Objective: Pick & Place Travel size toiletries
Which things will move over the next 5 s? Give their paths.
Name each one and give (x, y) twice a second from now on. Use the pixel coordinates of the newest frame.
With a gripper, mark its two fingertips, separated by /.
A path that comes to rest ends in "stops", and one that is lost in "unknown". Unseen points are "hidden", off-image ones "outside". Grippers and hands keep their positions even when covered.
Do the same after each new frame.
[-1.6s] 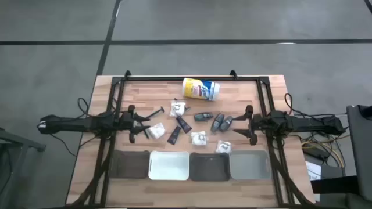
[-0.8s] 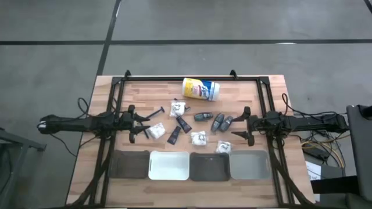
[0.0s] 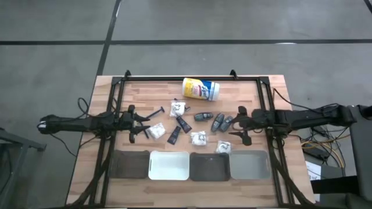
dark gray roll-on deodorant: (226, 124) (226, 124) (226, 124) (226, 123) (225, 122) (226, 121) (230, 119) (233, 123) (236, 131) (241, 142) (247, 152)
robot's right gripper: (228, 133)/(227, 124) (227, 136)/(224, 124) (227, 130)/(224, 120) (228, 130)/(226, 122) (226, 128)/(224, 121) (228, 126)/(228, 120) (231, 125)/(231, 118) (232, 127)/(232, 121) (238, 138)/(237, 133) (244, 149)/(243, 145) (251, 159)/(250, 155)

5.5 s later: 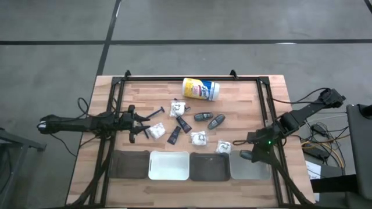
dark gray roll-on deodorant: (249, 156) (248, 163) stops
robot's right gripper: (252, 162)/(251, 157) (251, 169)/(250, 162) (248, 168)/(247, 160) (248, 167)/(247, 160) (247, 168)/(246, 159) (247, 168)/(247, 158) (246, 166)/(245, 154) (236, 152)/(238, 138) (227, 137)/(229, 123) (218, 120)/(222, 107) (213, 113)/(217, 100)

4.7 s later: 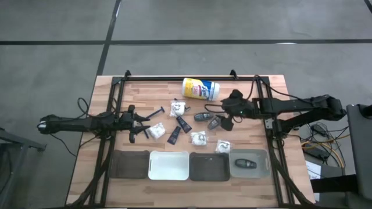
dark gray roll-on deodorant: (216, 121) (216, 121) (216, 121) (216, 122) (216, 122) (216, 122) (215, 122) (217, 122) (219, 122) (225, 128) (233, 139)
robot's right gripper: (216, 115)/(220, 102) (213, 113)/(216, 100) (216, 120)/(216, 107) (218, 127)/(216, 114) (219, 127)/(216, 115) (219, 126)/(217, 118) (219, 125)/(218, 119) (219, 123)/(219, 116) (223, 125)/(222, 118) (230, 135)/(230, 128) (237, 145)/(238, 137)

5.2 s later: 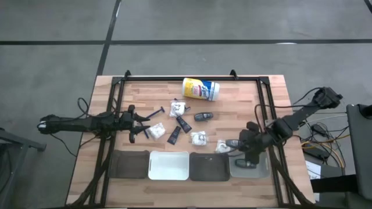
dark gray roll-on deodorant: (235, 144) (242, 154) (246, 158) (246, 157) stops
robot's right gripper: (240, 150)/(240, 142) (247, 161)/(248, 153) (251, 164)/(252, 156) (251, 162)/(253, 154) (251, 163)/(253, 154) (251, 165)/(252, 154) (248, 165)/(250, 153) (239, 157)/(240, 147) (228, 139)/(229, 131) (220, 131)/(222, 120) (212, 110)/(218, 100)

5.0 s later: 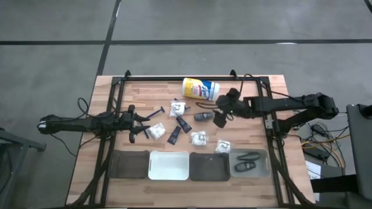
dark gray roll-on deodorant: (203, 117) (203, 117) (203, 117) (203, 117) (203, 117) (203, 117) (203, 118) (203, 115) (205, 112) (208, 111) (212, 113)
robot's right gripper: (212, 110)/(218, 100) (207, 108)/(213, 99) (196, 112)/(199, 104) (194, 115)/(195, 106) (200, 119)/(200, 107) (201, 121)/(201, 110) (201, 122)/(201, 114) (200, 119)/(200, 112) (203, 117)/(204, 110) (206, 115)/(206, 107) (211, 117)/(212, 109)

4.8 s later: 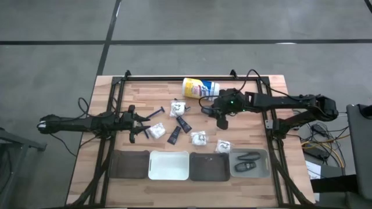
dark gray roll-on deodorant: (210, 111) (216, 116) (224, 124) (232, 132) (239, 140) (242, 146) (245, 153) (247, 159) stops
robot's right gripper: (208, 116)/(209, 108) (215, 121)/(216, 113) (222, 130)/(223, 123) (233, 139)/(234, 132) (240, 146)/(240, 138) (245, 155)/(246, 148) (249, 162)/(249, 155) (247, 163)/(247, 156) (247, 162)/(247, 155) (247, 160)/(248, 152) (248, 163)/(249, 153)

